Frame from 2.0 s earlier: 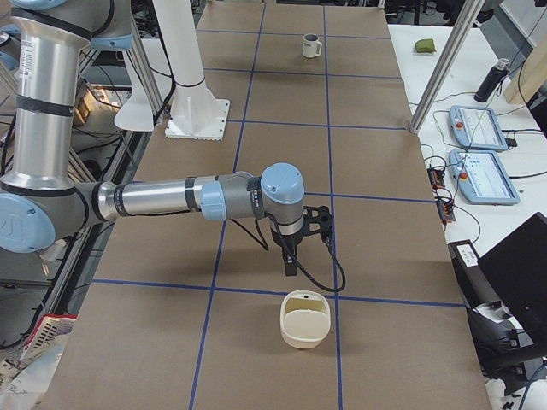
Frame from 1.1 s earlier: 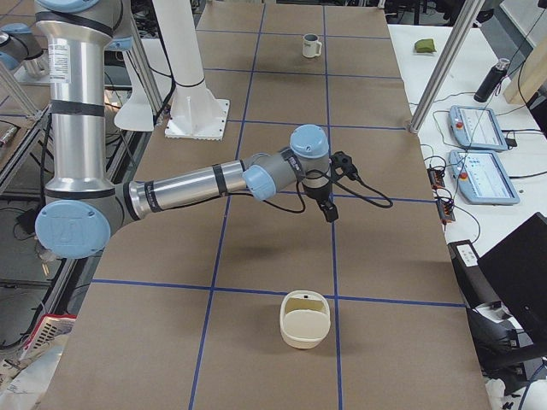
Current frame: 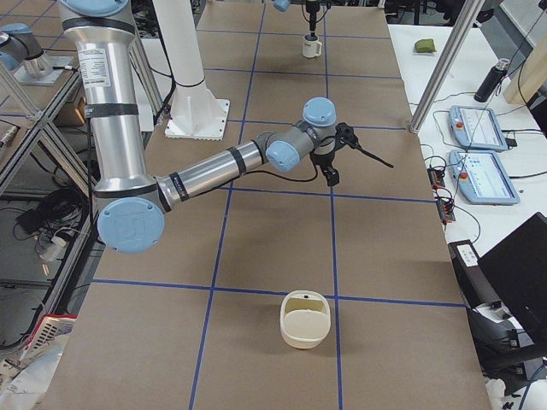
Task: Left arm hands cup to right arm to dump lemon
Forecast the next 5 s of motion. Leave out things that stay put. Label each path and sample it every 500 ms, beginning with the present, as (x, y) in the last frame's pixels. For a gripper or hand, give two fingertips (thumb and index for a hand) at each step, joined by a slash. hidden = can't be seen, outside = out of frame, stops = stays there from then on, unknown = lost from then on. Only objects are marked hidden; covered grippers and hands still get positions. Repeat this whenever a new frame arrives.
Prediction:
white mug: (311, 46) (312, 46) (314, 45) (320, 42) (328, 43) (335, 48) (334, 57) (331, 64) (327, 69) (322, 74) (317, 76)
robot's left gripper: (315, 32)/(314, 39) (315, 38)/(314, 41) (314, 39)/(314, 39) (319, 34)/(319, 34) (329, 32)/(329, 32) (331, 40)/(331, 40) (329, 51)/(330, 51) (331, 58)/(332, 58) (326, 63)/(326, 63) (317, 67)/(317, 67) (310, 68)/(311, 68)
robot's right gripper: (317, 165)/(330, 184) (316, 164)/(330, 183) (317, 162)/(331, 181) (326, 149)/(341, 166) (327, 125)/(343, 137) (328, 99)/(344, 109) (319, 83)/(335, 91) (310, 74)/(324, 81) stops

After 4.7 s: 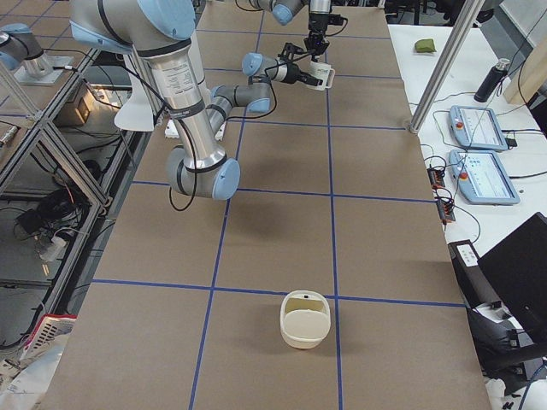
white mug: (320, 76) (314, 77) (314, 77) (314, 78) (317, 81) (323, 88) (328, 94) (336, 105) (346, 121) (356, 138) (344, 160)
robot's left gripper: (314, 68)/(314, 68) (309, 68)/(309, 68) (307, 68)/(308, 68) (308, 65)/(312, 66) (320, 38)/(332, 38) (330, 22)/(336, 21) (338, 9)/(337, 13) outside/(330, 4) outside/(324, 1) outside/(315, 2) outside/(314, 5)
robot's right gripper: (309, 76)/(322, 83) (309, 77)/(322, 83) (310, 78)/(322, 84) (309, 82)/(321, 87) (310, 89)/(321, 93) (314, 99)/(326, 101) (321, 103)/(334, 106) (328, 112)/(342, 114) (332, 123)/(347, 126) (345, 141)/(362, 151) (337, 160)/(351, 178)

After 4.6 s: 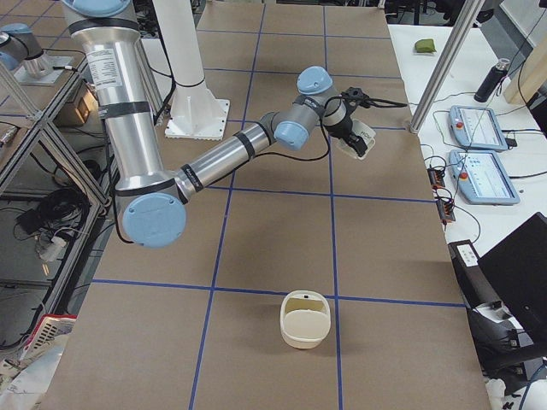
white mug: (357, 139) (342, 163) (327, 187) (318, 208) (311, 228) (306, 240) (304, 243) (307, 251) (310, 259) (312, 264) (313, 269)
robot's right gripper: (345, 143)/(362, 154) (335, 161)/(349, 180) (314, 183)/(321, 207) (306, 206)/(306, 233) (306, 217)/(299, 244) (311, 221)/(298, 244) (315, 223)/(297, 240) (318, 244)/(299, 253) (330, 249)/(312, 250) (333, 258)/(316, 251) (329, 270)/(316, 255)

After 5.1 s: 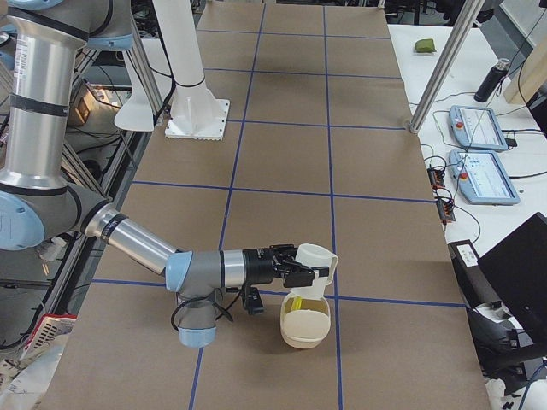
white mug: (314, 271) (314, 270) (315, 258) (316, 244) (321, 228) (336, 204) (350, 180) (363, 158) (370, 141) (366, 124) (357, 108)
lemon slice: (297, 302) (274, 297) (270, 296) stops
robot's left gripper: outside/(315, 5) outside/(315, 5) outside/(315, 6) (319, 0)/(315, 6) (319, 1)/(316, 6) (322, 2)/(320, 7) (326, 6)/(327, 10) (326, 18)/(327, 20) (324, 24)/(324, 26) (322, 26)/(323, 28) (317, 24)/(318, 27)
robot's right gripper: (330, 270)/(317, 254) (331, 270)/(318, 252) (334, 262)/(320, 250) (333, 231)/(319, 237) (319, 204)/(311, 228) (318, 192)/(321, 220) (333, 176)/(344, 199) (351, 151)/(366, 169) (357, 137)/(373, 154) (356, 121)/(372, 137) (342, 102)/(357, 116)

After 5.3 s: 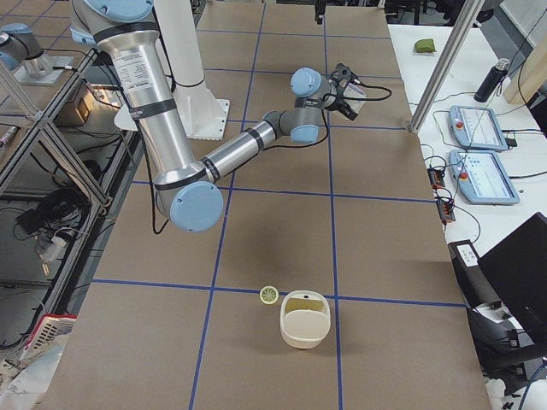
white mug: (353, 99) (348, 107) (342, 100) (335, 90) (328, 80) (327, 76) stops
robot's left gripper: (318, 26)/(320, 29) (318, 35)/(320, 38) (322, 45)/(326, 49) (323, 50)/(328, 54) (324, 52)/(331, 55) (320, 59)/(328, 62) (320, 64)/(324, 66) stops
robot's right gripper: (340, 103)/(354, 116) (339, 109)/(352, 121) (332, 99)/(343, 108) (323, 85)/(333, 91) (322, 81)/(331, 88) (321, 79)/(331, 86) (321, 78)/(331, 85) (321, 78)/(331, 85) (320, 77)/(330, 85) (315, 74)/(325, 82) (303, 72)/(313, 80)

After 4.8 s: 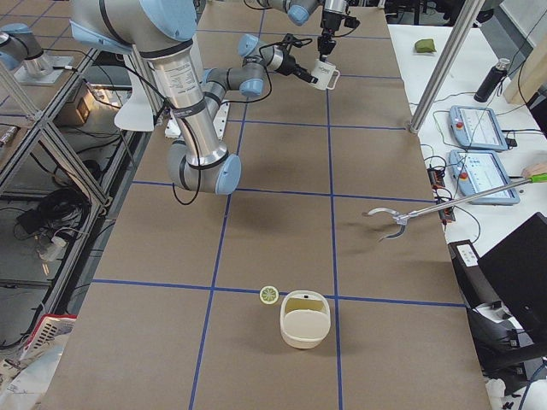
white mug: (325, 75) (329, 67) (333, 60) (335, 53) (327, 52) (320, 51) (313, 50) stops
lemon slice: (269, 295) (270, 294) (272, 294) (279, 290) (319, 262) (360, 234) (399, 207) (406, 206) (411, 205) stops
cream lidded bin: (305, 319) (305, 319) (305, 319) (305, 319) (305, 319) (305, 319) (305, 319) (305, 319) (305, 319) (313, 320) (329, 321)
reacher tool with green handle: (455, 202) (427, 222) (399, 241) (381, 254) (412, 231) (444, 207) (474, 184) (458, 203) (432, 227) (412, 247) (422, 246)
human hand: (527, 175)/(523, 177) (506, 191)/(503, 194) (485, 207)/(483, 211) (468, 220)/(466, 225) outside outside outside outside (510, 185)/(507, 189) (496, 202)/(493, 206) (499, 199)/(496, 204)
robot's left gripper: (322, 66)/(322, 67) (333, 61)/(333, 62) (345, 54)/(345, 54) (333, 43)/(333, 44) (320, 39)/(320, 39) (315, 41)/(315, 41) (315, 40)/(314, 42) (315, 16)/(312, 23) outside outside outside
robot's right gripper: (307, 73)/(317, 81) (299, 69)/(310, 77) (312, 80)/(324, 90) (330, 109)/(340, 121) (342, 141)/(350, 157) (348, 165)/(359, 182) (347, 176)/(358, 194) (351, 200)/(364, 221) (339, 234)/(350, 260) (326, 248)/(334, 276) (325, 248)/(333, 277)

